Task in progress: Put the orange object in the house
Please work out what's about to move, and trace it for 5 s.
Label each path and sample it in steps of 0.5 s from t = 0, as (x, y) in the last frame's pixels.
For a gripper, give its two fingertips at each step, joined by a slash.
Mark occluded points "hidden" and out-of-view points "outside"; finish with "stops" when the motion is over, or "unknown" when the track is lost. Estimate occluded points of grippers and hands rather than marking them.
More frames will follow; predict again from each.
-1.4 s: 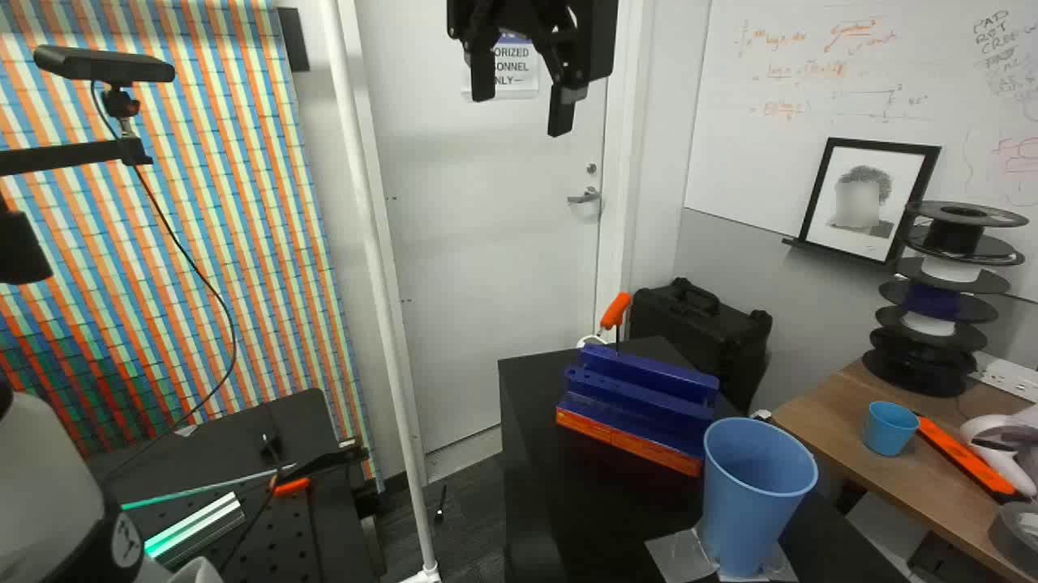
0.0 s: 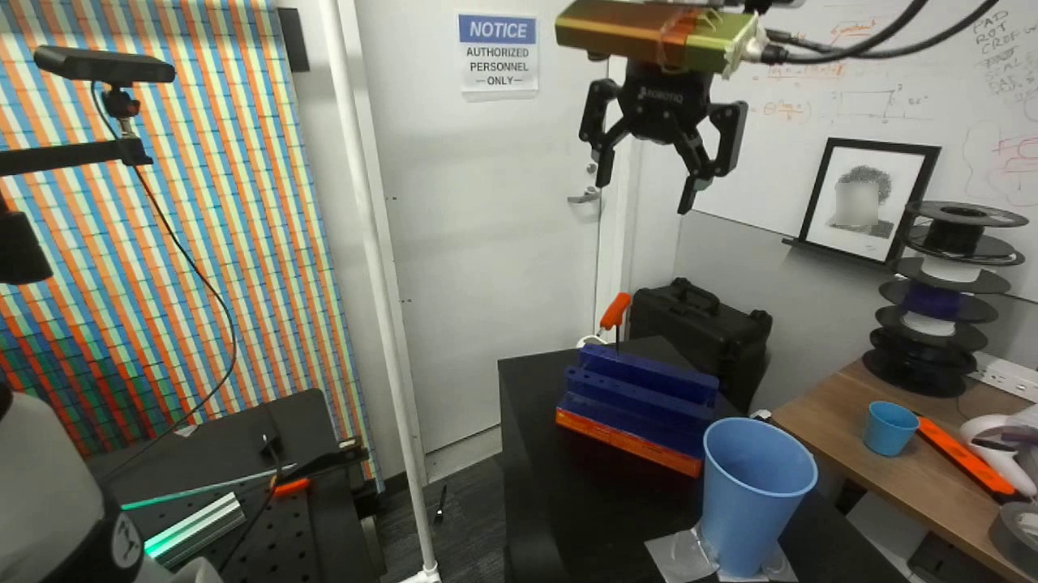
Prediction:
orange T-handle hex key: (616, 327) (616, 327) (616, 327) (618, 326) (624, 311) (624, 256) (646, 212) (689, 290) (719, 340) (732, 313) (726, 279)
gripper: (681, 211)/(606, 187) (662, 269)/(599, 248) (649, 313)/(589, 293) (628, 321)/(602, 312) (638, 306)/(625, 301) (622, 237)/(609, 232) (680, 167)/(663, 165) (755, 265)/(736, 258) (729, 347)/(713, 337) (752, 294)/(735, 286) (743, 252)/(726, 246)

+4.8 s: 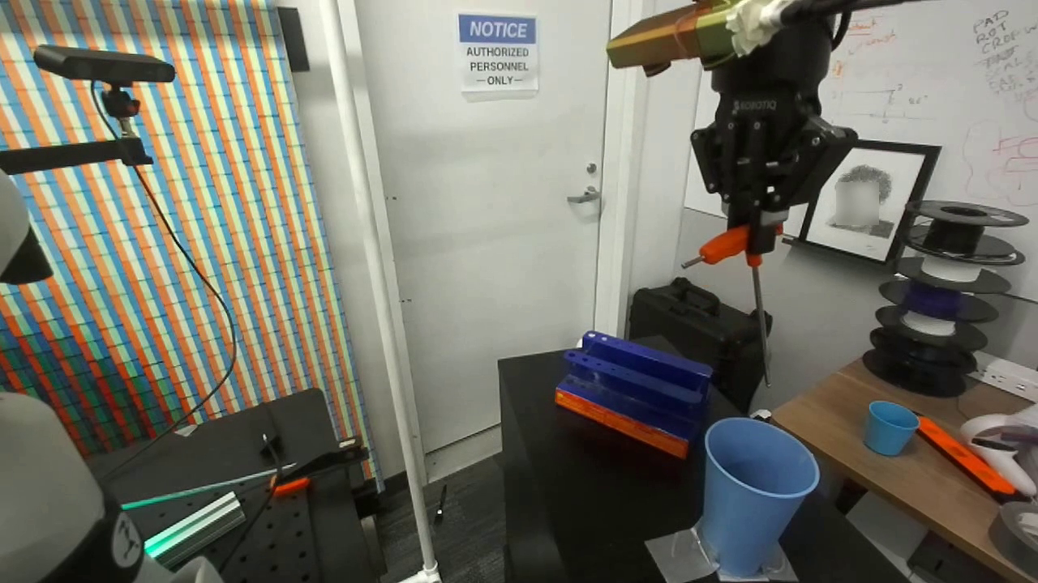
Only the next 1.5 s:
orange T-handle hex key: (741, 272) (711, 295) (707, 356) (681, 434)
gripper: (757, 253)/(740, 247) (715, 276)/(700, 269) (737, 331)/(722, 321) (721, 322)/(683, 285)

